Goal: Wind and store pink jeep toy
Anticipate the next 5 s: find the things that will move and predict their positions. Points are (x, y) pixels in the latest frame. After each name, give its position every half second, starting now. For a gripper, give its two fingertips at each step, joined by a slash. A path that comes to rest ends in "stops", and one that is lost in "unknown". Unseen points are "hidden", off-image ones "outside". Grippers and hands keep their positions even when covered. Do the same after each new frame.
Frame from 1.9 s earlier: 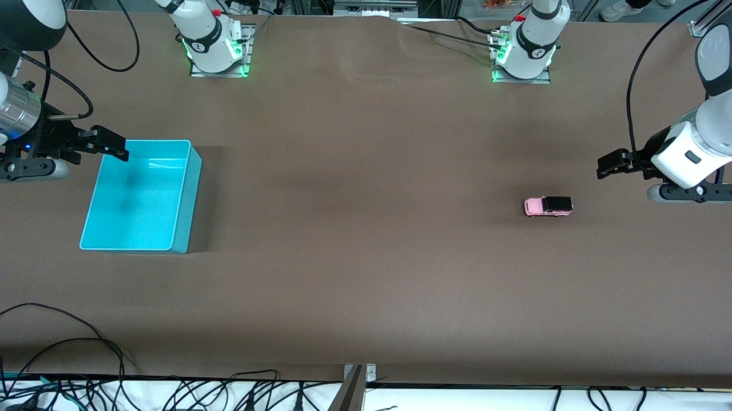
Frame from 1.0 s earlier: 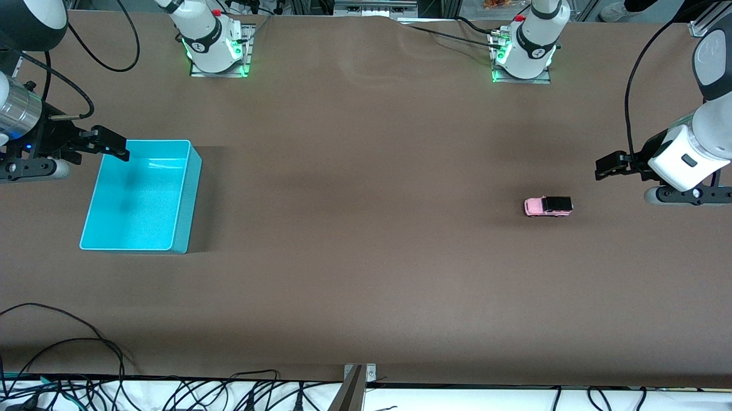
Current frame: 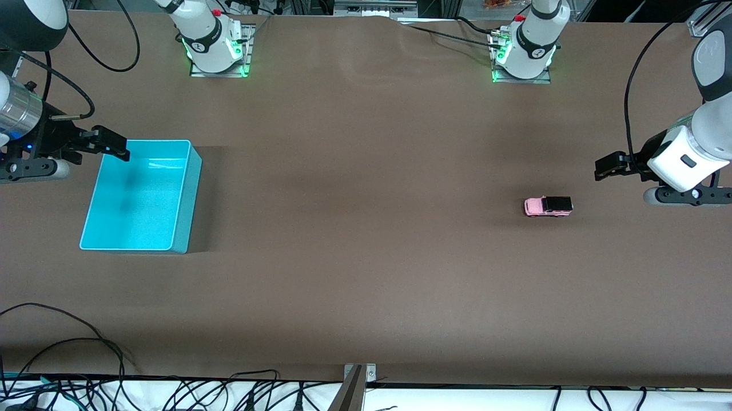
robot's left gripper: (598, 175)/(640, 176) (598, 175)/(640, 176) (599, 175)/(640, 176) (598, 176)/(640, 177) (603, 187)/(639, 173) (593, 208)/(614, 177) (578, 223)/(584, 190) (559, 219)/(559, 189) (557, 218)/(552, 188) (552, 218)/(547, 192) (550, 214)/(547, 199)

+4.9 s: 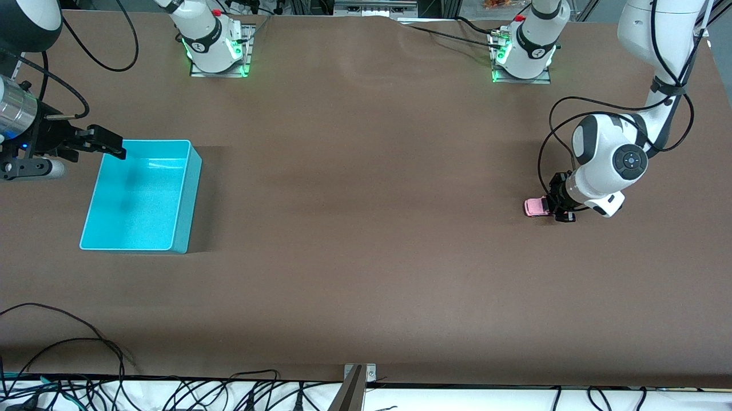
pink toy jeep: (549, 207) (549, 212) (514, 207) (494, 203) (502, 205) (526, 209) (551, 211) (567, 212) (563, 212) (545, 211) (509, 208)
robot's left gripper: (550, 214)/(547, 199) (550, 220)/(547, 204) (507, 213)/(507, 197) (492, 210)/(491, 195) (500, 211)/(499, 196) (527, 216)/(526, 201) (552, 218)/(551, 203) (568, 219)/(566, 204) (578, 233)/(575, 204) (603, 219)/(606, 187) (629, 217)/(649, 186)

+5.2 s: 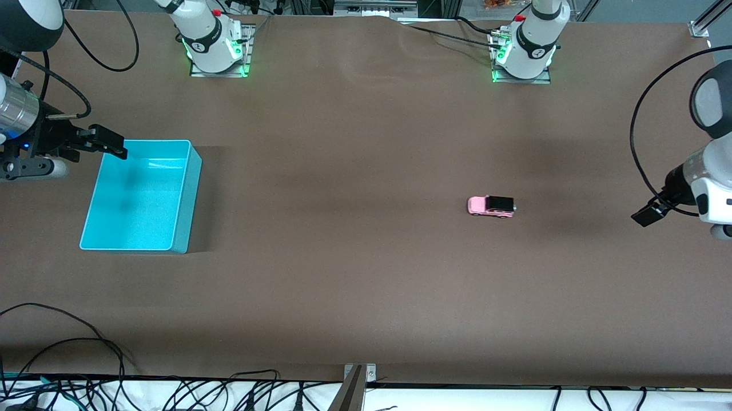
pink toy jeep: (492, 207) (431, 201) (362, 195) (296, 187) (241, 182) (222, 180) stops
robot's left gripper: (636, 218)/(664, 192) (640, 215)/(680, 205) (632, 205)/(676, 206) (632, 197)/(675, 199) (626, 196)/(670, 198) stops
robot's right gripper: (80, 158)/(123, 155) (80, 158)/(123, 155) (80, 158)/(123, 155) (79, 158)/(122, 155) (82, 158)/(126, 155) (85, 161)/(128, 158) (87, 164)/(130, 160) (87, 165)/(130, 162) (89, 167)/(132, 165) (101, 178)/(141, 177) (136, 175)/(171, 179)

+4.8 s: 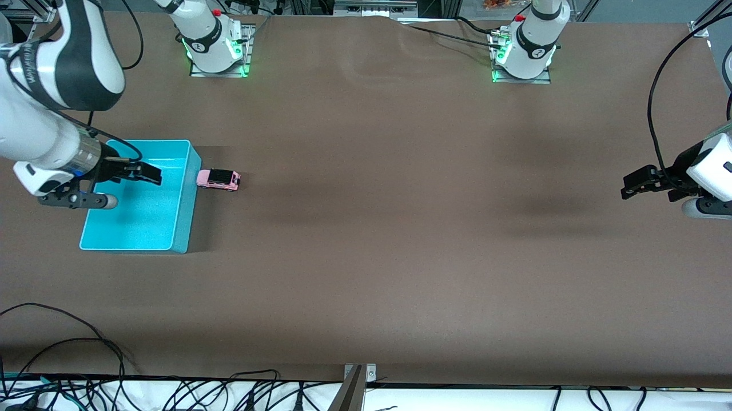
pink toy jeep: (218, 179) (218, 179) (218, 179) (218, 179) (218, 179) (218, 179) (218, 179) (217, 180) (212, 192) (205, 202) (196, 208)
robot's right gripper: (121, 179)/(158, 181) (177, 175)/(208, 183) (197, 171)/(223, 183) (206, 166)/(224, 187) (220, 167)/(227, 193) (223, 164)/(226, 191) (218, 164)/(219, 191) (218, 172)/(219, 187) (211, 184)/(212, 199) (204, 191)/(207, 205) (196, 202)/(200, 216)

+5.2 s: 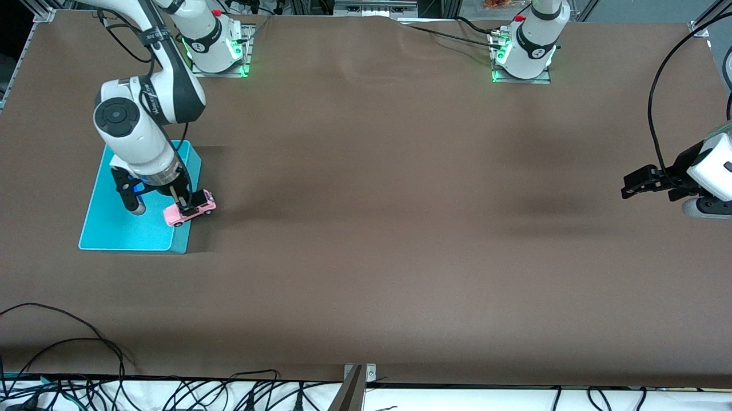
pink toy jeep: (190, 209) (172, 201) (135, 187) (140, 175) stops
robot's right gripper: (186, 198)/(192, 211) (163, 189)/(176, 199) (126, 179)/(141, 187) (134, 167)/(149, 174) (133, 168)/(148, 175) (136, 168)/(150, 175) (132, 162)/(159, 174) (130, 164)/(159, 177) (125, 177)/(151, 194) (105, 159)/(137, 174) (82, 154)/(118, 166)

